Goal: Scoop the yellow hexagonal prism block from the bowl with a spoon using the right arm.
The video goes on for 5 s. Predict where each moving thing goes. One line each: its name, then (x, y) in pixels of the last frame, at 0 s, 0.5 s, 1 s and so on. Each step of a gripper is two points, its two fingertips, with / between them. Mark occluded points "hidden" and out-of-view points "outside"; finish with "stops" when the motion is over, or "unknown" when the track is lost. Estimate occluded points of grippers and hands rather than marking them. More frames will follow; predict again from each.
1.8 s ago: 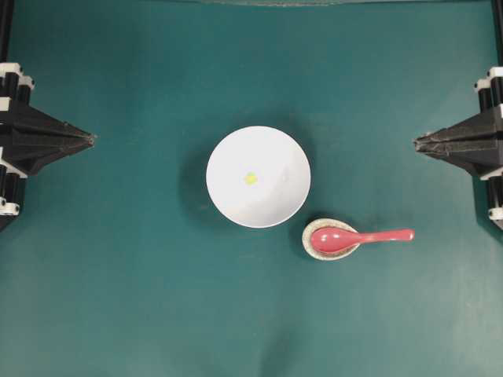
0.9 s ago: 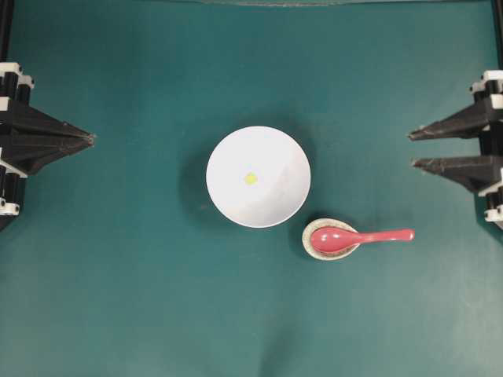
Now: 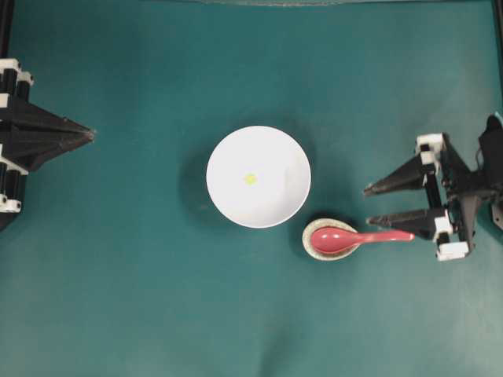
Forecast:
red spoon: (356, 238) (356, 238) (356, 238) (356, 238) (356, 238) (356, 234) (355, 228) (354, 221) (338, 196) (318, 176) (293, 181)
robot's left gripper: (86, 123)/(86, 134) (87, 123)/(86, 134) (87, 123)/(87, 134) (88, 123)/(87, 134) (88, 122)/(88, 133) (88, 122)/(88, 133) (88, 119)/(88, 130) (87, 113)/(87, 123) (86, 107)/(86, 118) stops
robot's right gripper: (377, 230)/(369, 181) (374, 243)/(369, 198) (375, 253)/(373, 208) (377, 252)/(376, 208) (379, 259)/(377, 216) (379, 255)/(377, 219) (378, 249)/(377, 222) (380, 235)/(379, 207) (366, 212)/(366, 183) (344, 182)/(347, 155) (313, 186)/(315, 160)

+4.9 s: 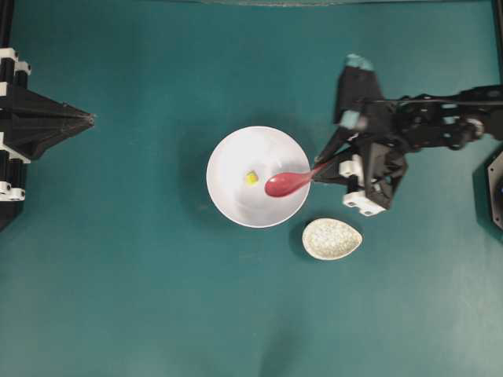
red spoon: (294, 181) (285, 179) (267, 173) (254, 168) (250, 164) (251, 163) (253, 163) (255, 163) (257, 165) (255, 173) (254, 173)
yellow hexagonal block: (251, 178) (251, 178) (237, 176) (226, 172) (221, 168) (220, 168) (220, 169) (220, 169) (222, 169) (230, 174) (229, 173)
robot's right gripper: (316, 185)/(319, 159) (304, 185)/(306, 159) (290, 179)/(293, 153) (274, 172)/(278, 146) (270, 168)/(274, 142) (268, 170)/(272, 144) (268, 171)/(272, 145) (271, 170)/(275, 144) (274, 172)/(279, 147) (272, 184)/(277, 158) (271, 183)/(277, 158)

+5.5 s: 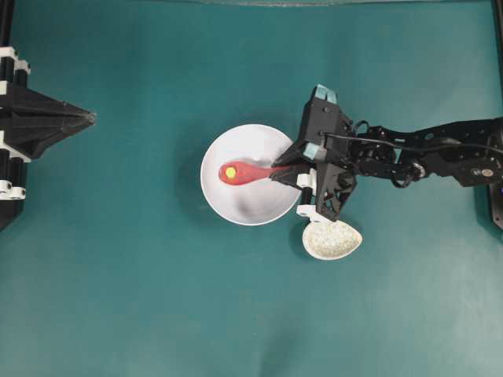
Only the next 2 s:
red spoon: (256, 172) (269, 162) (285, 149) (282, 146) (279, 143)
yellow hexagonal block: (231, 172) (240, 161) (253, 149) (248, 146) (243, 143)
robot's right gripper: (273, 183)/(279, 157) (287, 174)/(295, 149) (314, 162)/(319, 134) (319, 156)/(323, 126) (307, 155)/(311, 125)

